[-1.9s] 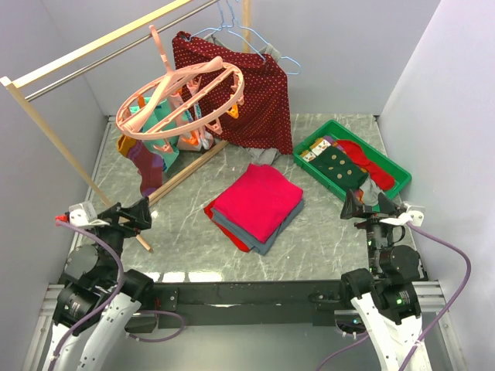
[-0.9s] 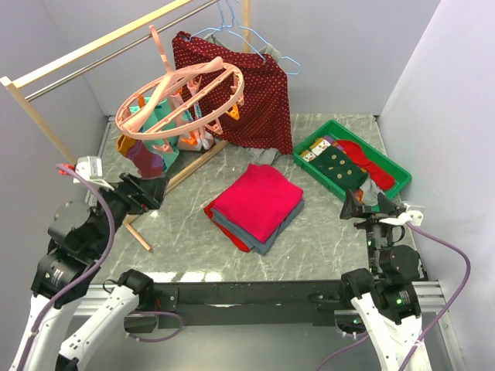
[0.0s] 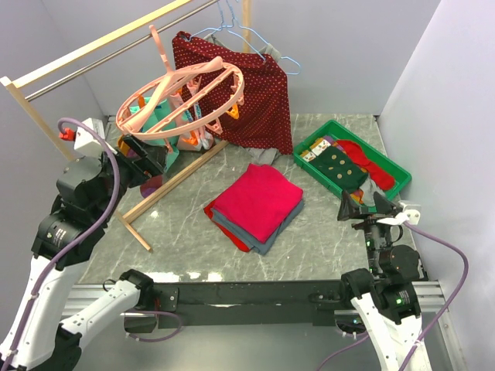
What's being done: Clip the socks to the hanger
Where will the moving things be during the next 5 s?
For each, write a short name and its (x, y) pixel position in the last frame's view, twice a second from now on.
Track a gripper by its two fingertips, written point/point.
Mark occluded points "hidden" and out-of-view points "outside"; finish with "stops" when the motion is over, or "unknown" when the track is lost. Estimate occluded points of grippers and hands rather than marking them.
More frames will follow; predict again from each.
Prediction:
robot's left gripper: (139, 157)/(166, 147) (140, 155)/(162, 148) (147, 148)/(161, 144) (152, 144)/(159, 141) (155, 141)/(159, 139) (157, 140)/(159, 139) (158, 140)/(160, 140) (156, 141)/(160, 139) (153, 145)/(171, 139) (151, 146)/(173, 140) (163, 142)/(182, 137)
robot's right gripper: (344, 189)/(372, 191) (320, 184)/(347, 175) (273, 175)/(292, 158) (215, 171)/(230, 153) (188, 159)/(200, 141) (170, 154)/(180, 136) (163, 152)/(173, 137) (164, 148)/(167, 142) stops

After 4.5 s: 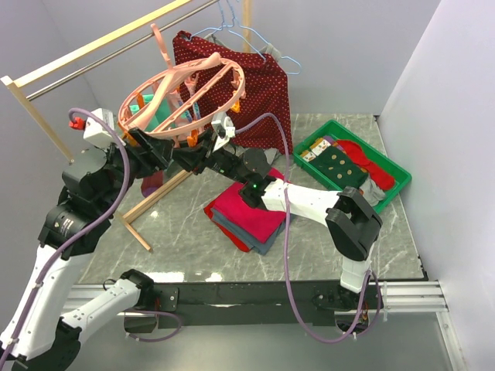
dark green sock with yellow cuff: (341, 165) (341, 165) (341, 165) (341, 165) (341, 165) (341, 165) (341, 165) (341, 165) (342, 164) (345, 163) (351, 147)
robot's left gripper: (152, 146)/(173, 140) (163, 142)/(182, 137) (165, 139)/(176, 136) (166, 136)/(173, 134) (161, 135)/(168, 134) (158, 137)/(165, 136) stops
robot's right gripper: (164, 148)/(166, 145) (164, 149)/(165, 146) (164, 148)/(166, 145) (165, 158)/(171, 147) (207, 182)/(224, 166) (317, 157)/(339, 162) (323, 148)/(336, 148) (319, 149)/(330, 147) (325, 152)/(325, 152) (338, 146)/(338, 146) (349, 146)/(349, 146)

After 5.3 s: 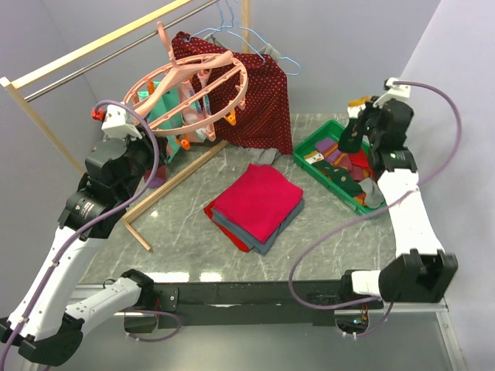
dark green sock with yellow cuff: (353, 130) (291, 144) (236, 169) (202, 184) (187, 186) (185, 184) (185, 182) (184, 180) (183, 176) (182, 172) (176, 175)
robot's left gripper: (158, 139)/(165, 138) (160, 138)/(167, 137) (162, 139)/(169, 138) (161, 140)/(168, 139) (163, 140)/(169, 139) (163, 140)/(169, 139) (163, 140)/(170, 139) (164, 141)/(170, 140) (162, 142)/(173, 140) (152, 151)/(177, 145) (160, 149)/(180, 145)
robot's right gripper: (361, 113)/(361, 113) (290, 129)/(290, 129) (216, 177)/(216, 177) (193, 173)/(193, 173) (184, 167)/(184, 167) (183, 165)/(183, 165) (182, 163)/(182, 163) (181, 161)/(181, 161) (180, 159)/(180, 159) (181, 164)/(185, 159) (204, 174)/(214, 163)

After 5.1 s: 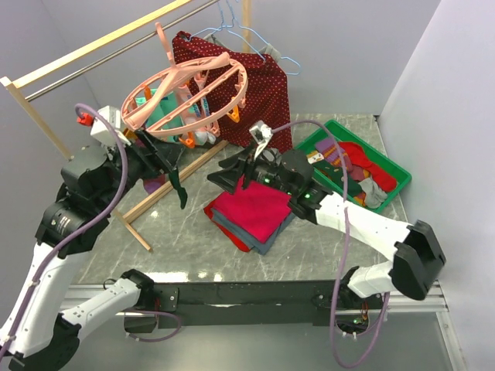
robot's left gripper: (163, 149)/(182, 145) (184, 149)/(197, 146) (174, 147)/(188, 143) (175, 140)/(188, 136) (179, 137)/(183, 136) (175, 136)/(177, 136) (169, 135)/(172, 134) (169, 135)/(173, 134) (168, 135)/(172, 134) (167, 134)/(173, 133) (163, 136)/(176, 133)
robot's right gripper: (208, 175)/(218, 163) (212, 177)/(224, 164) (213, 180)/(224, 166) (212, 181)/(223, 167) (212, 182)/(223, 167) (207, 182)/(217, 165) (189, 161)/(198, 143) (181, 156)/(192, 138) (177, 150)/(186, 131) (178, 149)/(181, 141) (179, 146)/(180, 142)

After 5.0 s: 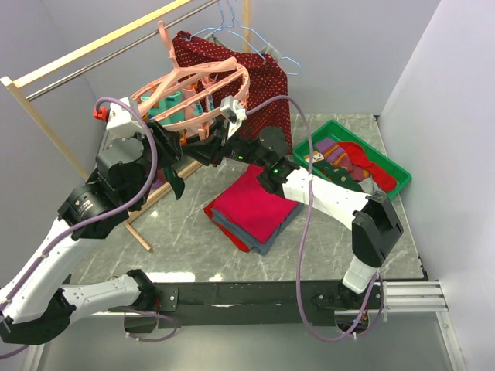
dark green sock with yellow cuff: (333, 172) (333, 172) (333, 172) (333, 172) (333, 172) (333, 172) (333, 172) (333, 172) (333, 172) (333, 172) (334, 161)
robot's left gripper: (163, 137)/(177, 133) (165, 140)/(186, 133) (165, 141)/(185, 134) (165, 140)/(184, 134) (169, 137)/(182, 133) (174, 135)/(180, 133) stops
robot's right gripper: (179, 146)/(180, 142) (179, 146)/(180, 142) (178, 148)/(180, 143) (177, 148)/(179, 144) (176, 147)/(178, 143) (182, 162)/(190, 148) (250, 166)/(269, 155) (316, 145)/(334, 147) (311, 156)/(325, 158) (313, 162)/(314, 162) (324, 154)/(324, 154)

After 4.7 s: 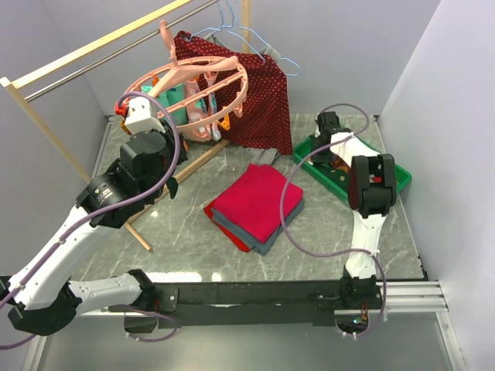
dark green sock with yellow cuff: (333, 172) (336, 154) (300, 142) (239, 166) (207, 173) (201, 171) (199, 169) (198, 167) (197, 167) (194, 170) (190, 169)
robot's left gripper: (174, 137)/(180, 136) (175, 138)/(181, 136) (176, 137)/(183, 136) (178, 137)/(185, 136) (179, 137)/(185, 136) (179, 137)/(185, 136) (179, 137)/(185, 136) (180, 138)/(186, 136) (175, 140)/(190, 137) (169, 141)/(189, 136) (164, 143)/(184, 139)
robot's right gripper: (316, 164)/(316, 164) (333, 132)/(333, 132) (307, 120)/(307, 120) (235, 152)/(235, 152) (205, 158)/(205, 158) (199, 155)/(199, 155) (197, 152)/(197, 152) (196, 149)/(196, 149) (195, 149)/(195, 149) (198, 159)/(203, 153) (203, 154)/(211, 144)

